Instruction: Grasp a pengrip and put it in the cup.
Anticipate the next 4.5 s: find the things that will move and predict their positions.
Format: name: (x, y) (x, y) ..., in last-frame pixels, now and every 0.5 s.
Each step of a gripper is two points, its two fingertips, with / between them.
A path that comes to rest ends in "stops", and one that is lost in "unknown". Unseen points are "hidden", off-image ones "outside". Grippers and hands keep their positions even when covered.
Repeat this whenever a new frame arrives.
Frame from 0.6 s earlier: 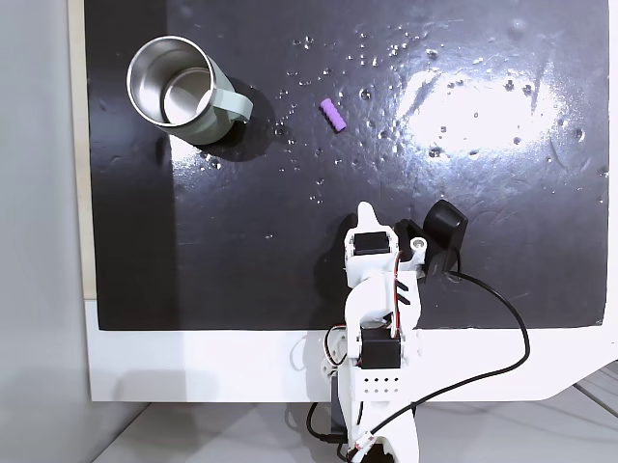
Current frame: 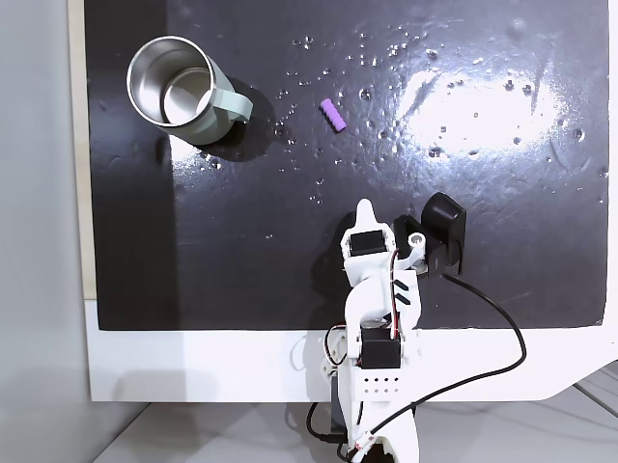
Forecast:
gripper: (375, 203)/(375, 203) (378, 159)/(378, 159) (375, 113)/(375, 113) (371, 108)/(359, 110) (350, 109)/(316, 119) (344, 113)/(315, 122) (345, 118)/(343, 118) (331, 81)/(329, 82) (267, 43)/(265, 43) (187, 62)/(186, 61)

